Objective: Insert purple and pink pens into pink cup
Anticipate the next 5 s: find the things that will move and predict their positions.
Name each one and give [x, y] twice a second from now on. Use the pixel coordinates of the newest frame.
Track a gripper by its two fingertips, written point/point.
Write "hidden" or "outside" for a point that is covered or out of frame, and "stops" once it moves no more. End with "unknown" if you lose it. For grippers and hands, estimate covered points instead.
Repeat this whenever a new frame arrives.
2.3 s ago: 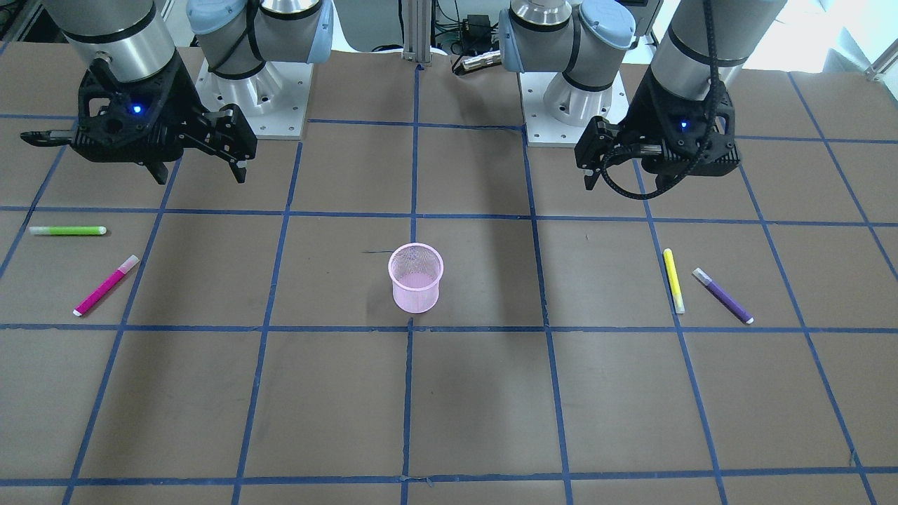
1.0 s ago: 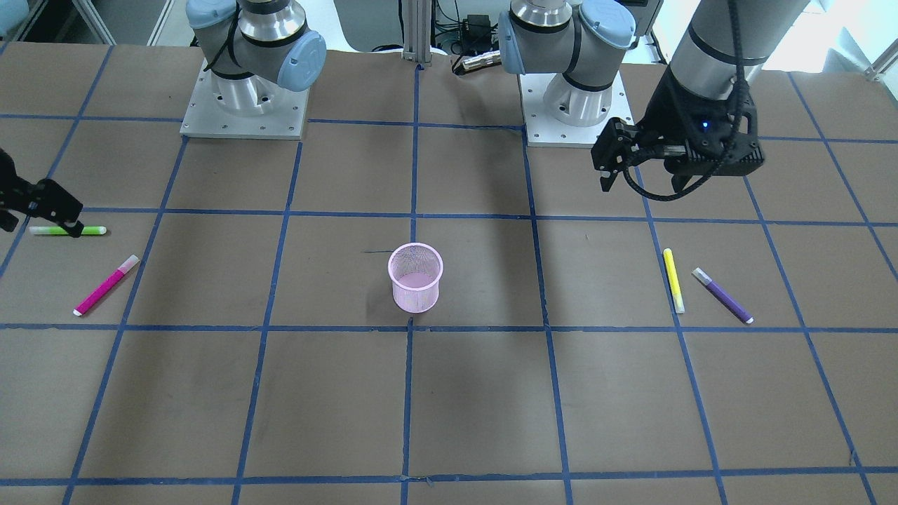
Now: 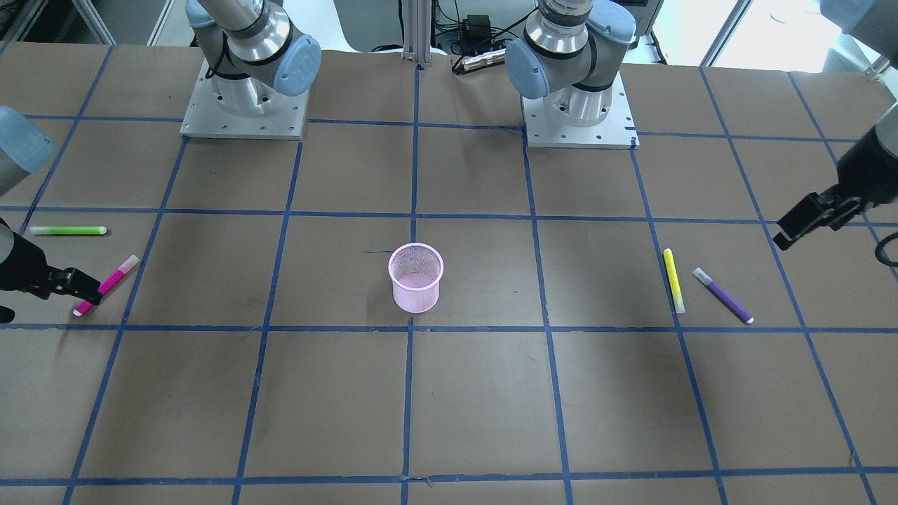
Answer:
pink pen: [107, 285] [103, 283] [99, 282] [94, 282] [102, 284] [211, 278] [320, 271] [386, 268] [395, 268] [404, 268] [409, 272]
purple pen: [723, 296] [723, 296] [723, 296] [723, 296] [722, 296] [721, 297] [719, 297] [724, 297] [738, 294] [752, 292] [752, 295]
robot's left gripper: [823, 227]/[776, 245] [832, 265]/[795, 286] [801, 296]/[770, 321] [768, 313]/[739, 337] [755, 314]/[728, 337] [747, 312]/[724, 330] [744, 312]/[727, 325] [745, 316]/[739, 320] [776, 314]/[770, 319] [779, 313]/[772, 317] [787, 313]/[780, 318]
robot's right gripper: [98, 300]/[50, 295] [102, 304]/[65, 299] [101, 305]/[73, 301] [90, 304]/[80, 302] [83, 313]/[73, 311] [185, 316]/[174, 314] [335, 298]/[324, 295] [408, 271]/[396, 268] [419, 281]/[408, 279] [412, 287]/[400, 285] [406, 289]/[395, 287]

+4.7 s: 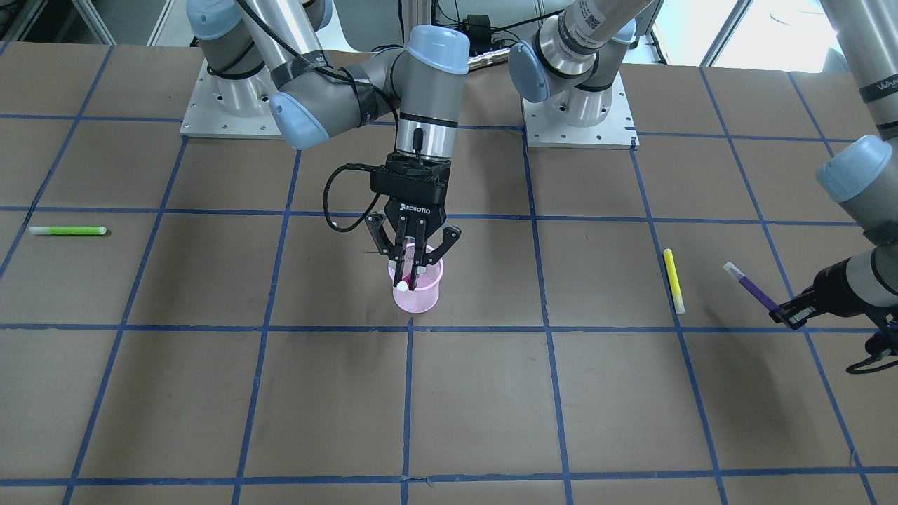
purple pen: [756, 292] [751, 297] [745, 302] [683, 298] [604, 290] [542, 283] [492, 276] [448, 269] [438, 269] [430, 274] [422, 280]
robot's left gripper: [779, 313]/[772, 318] [793, 312]/[785, 317] [779, 327]/[769, 332] [717, 322]/[707, 327] [624, 309]/[614, 314] [521, 293]/[512, 298] [481, 288]/[472, 294] [463, 287]/[454, 293] [450, 288]/[442, 294] [442, 284]/[429, 291] [455, 264]/[405, 290]
robot's right gripper: [410, 288]/[399, 286] [406, 289]/[395, 287] [415, 291]/[392, 286] [427, 296]/[368, 286] [351, 286]/[287, 280] [262, 249]/[192, 246] [249, 188]/[176, 191] [251, 164]/[179, 168] stops

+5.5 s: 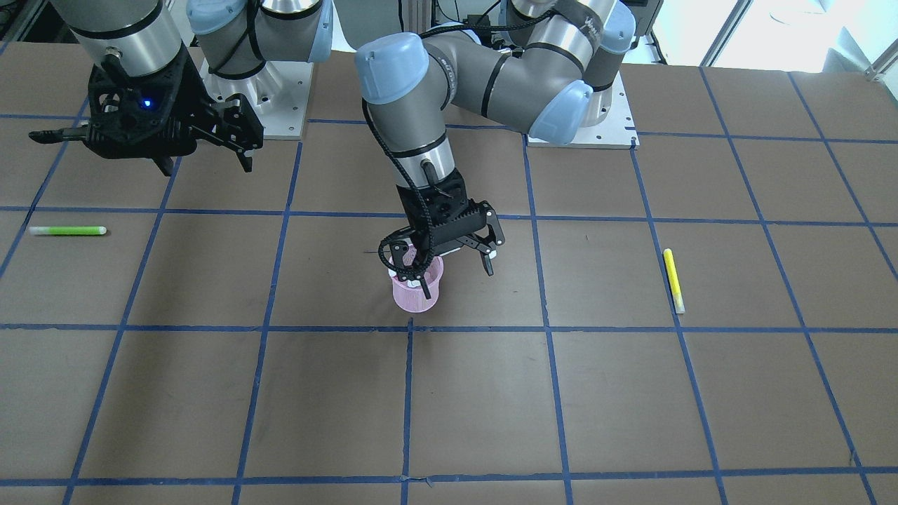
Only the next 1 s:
robot's left gripper: [506, 282]/[448, 300] [581, 274]/[517, 279] [626, 249]/[561, 250]

